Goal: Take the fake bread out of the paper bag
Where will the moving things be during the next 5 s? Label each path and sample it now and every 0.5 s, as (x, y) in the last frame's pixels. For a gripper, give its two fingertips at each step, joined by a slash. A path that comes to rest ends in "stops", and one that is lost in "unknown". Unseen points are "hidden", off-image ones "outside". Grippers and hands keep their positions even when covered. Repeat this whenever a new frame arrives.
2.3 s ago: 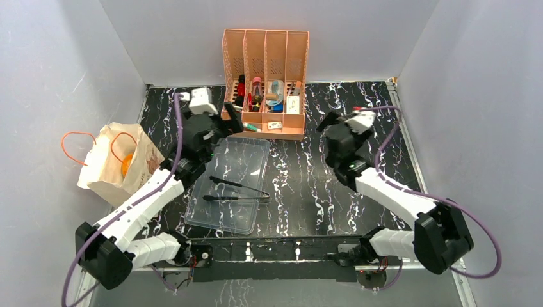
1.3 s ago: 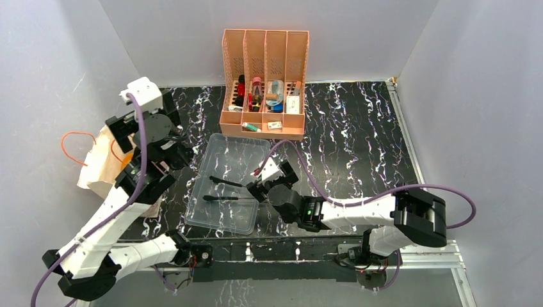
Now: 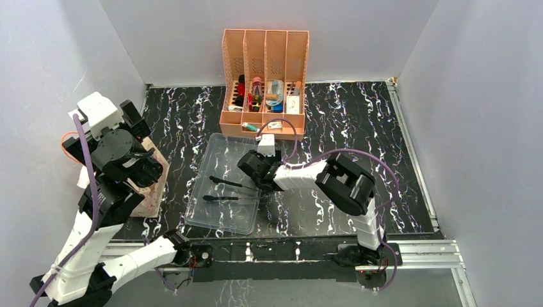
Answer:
clear plastic tray: (228, 184) (227, 185) (255, 190) (278, 191) (300, 186) (324, 171) (348, 166) (358, 164) (356, 153) (354, 148) (354, 148)
black tongs: (236, 191) (237, 192) (257, 198) (276, 199) (295, 194) (316, 180) (336, 170) (345, 167) (342, 156) (340, 150) (340, 150)
robot's left gripper: (85, 143)/(119, 120) (86, 143)/(119, 120) (91, 142)/(125, 121) (114, 130)/(147, 113) (130, 122)/(163, 108) (136, 121)/(168, 109) (139, 122)/(172, 111) (142, 122)/(175, 112) (144, 124)/(176, 114) (150, 119)/(183, 111) (144, 101)/(175, 92)
robot's right gripper: (259, 165)/(272, 164) (262, 164)/(263, 164) (278, 173)/(280, 173) (312, 192)/(313, 193) (330, 201)/(330, 202) (349, 195)/(349, 196) (368, 191)/(368, 192) (384, 194)/(384, 195) (381, 189)/(382, 191) (378, 167)/(379, 178) (375, 152)/(380, 170)

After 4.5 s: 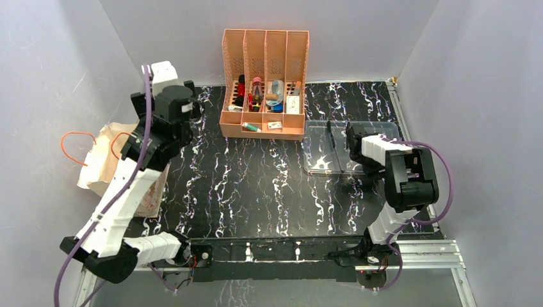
paper bag with orange handles: (125, 168) (125, 168) (125, 168) (125, 168) (125, 168) (128, 168) (137, 167) (147, 163) (170, 150) (173, 149) (174, 149)
orange ring-shaped fake bread: hidden hidden hidden hidden hidden hidden hidden (153, 158) (169, 140) (174, 139) (177, 139)
robot's left gripper: (149, 111)/(181, 103) (136, 106)/(166, 95) (121, 127)/(148, 112) (129, 138)/(154, 124) (137, 145)/(159, 132) (146, 142)/(151, 139) (157, 135)/(157, 135) (176, 123)/(176, 123) (191, 118)/(191, 118) (201, 117)/(201, 117) (204, 116)/(204, 116)
robot's right gripper: (376, 164)/(379, 178) (373, 150)/(380, 168) (352, 142)/(365, 159) (339, 145)/(353, 161) (337, 146)/(351, 161) (335, 147)/(349, 162) (335, 148)/(349, 163) (335, 147)/(351, 160) (330, 148)/(351, 160) (336, 148)/(358, 159) (332, 151)/(354, 157)

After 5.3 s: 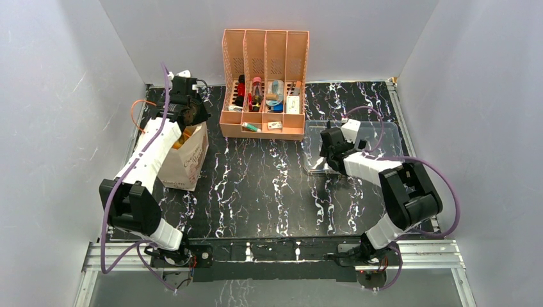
black tongs: (340, 150) (340, 150) (338, 150) (336, 150) (334, 149) (334, 149) stops
robot's left gripper: (205, 117)/(205, 117) (207, 117)/(208, 117) (202, 117)/(212, 113) (192, 97)/(206, 92) (136, 101)/(152, 89) (113, 127)/(134, 107) (120, 117)/(145, 100) (124, 126)/(146, 109) (131, 131)/(153, 114) (137, 129)/(159, 115) (147, 133)/(158, 127)
robot's right gripper: (331, 150)/(353, 157) (331, 146)/(352, 151) (330, 145)/(349, 150) (332, 145)/(344, 148) (332, 145)/(341, 147) (331, 142)/(340, 145) (329, 142)/(338, 144) (326, 142)/(335, 145) (325, 143)/(334, 146) stops

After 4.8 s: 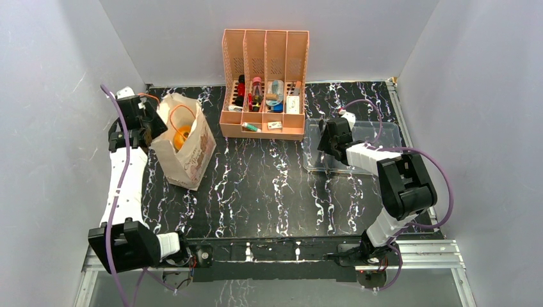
paper bag with orange handles: (182, 142) (182, 142) (179, 132) (205, 128) (202, 133) (202, 145) (203, 156) (201, 163) (198, 166) stops
black tongs: (329, 148) (330, 148) (331, 147) (331, 150) (331, 150) (319, 151) (302, 156) (280, 175) (260, 195) (247, 197) (243, 195)
orange ring-shaped fake bread: (182, 138) (180, 139) (170, 127) (204, 128) hidden hidden hidden hidden hidden hidden hidden
robot's left gripper: (148, 133)/(158, 127) (156, 128)/(156, 128) (155, 119)/(155, 119) (195, 113)/(195, 113) (200, 129)/(200, 129) (200, 141)/(200, 141) (208, 154)/(208, 154) (207, 159)/(207, 159) (206, 162)/(206, 162) (209, 164)/(209, 164) (214, 163)/(214, 163)
robot's right gripper: (322, 145)/(331, 148) (324, 146)/(331, 148) (325, 143)/(331, 145) (326, 149)/(331, 150) (326, 150)/(330, 151) (320, 144)/(325, 145) (295, 159)/(300, 159) (267, 190)/(272, 188) (253, 201)/(258, 198) (239, 200)/(245, 197) (237, 197)/(244, 195)

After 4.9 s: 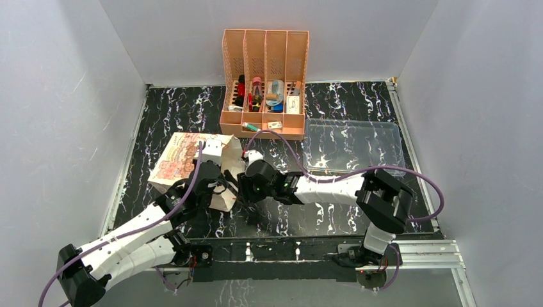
black tongs: (243, 194) (244, 198) (244, 200) (240, 202) (237, 199) (235, 196) (237, 195) (240, 195) (246, 194) (252, 192) (261, 189)
orange ring-shaped fake bread: hidden hidden hidden hidden hidden hidden hidden (221, 171) (225, 169) (231, 166) (243, 160)
robot's right gripper: (238, 198)/(245, 195) (237, 199)/(244, 196) (237, 201)/(244, 200) (235, 200)/(242, 200) (232, 199)/(240, 198) (229, 197)/(238, 196) (228, 196)/(234, 196) (233, 196)/(238, 196) (240, 195)/(246, 195) (247, 195)/(252, 194) (252, 193)/(258, 193)

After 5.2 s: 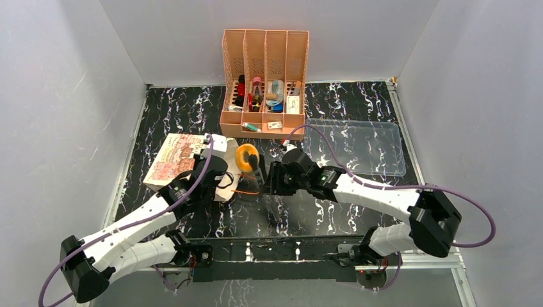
black tongs: (264, 187) (283, 183) (301, 169) (313, 163) (315, 163) (316, 161) (316, 160) (316, 159) (317, 162) (316, 165) (312, 166)
orange ring-shaped fake bread: (247, 158) (270, 150) (298, 136) (315, 131) (317, 134) stops
robot's right gripper: (261, 192)/(267, 192) (279, 188)/(285, 189) (299, 171)/(305, 174) (312, 161)/(316, 165) (311, 160)/(316, 164) (310, 159)/(315, 164) (309, 158)/(316, 164) (310, 159)/(317, 165) (311, 163)/(318, 169) (314, 165)/(319, 170) (287, 183)/(294, 183)

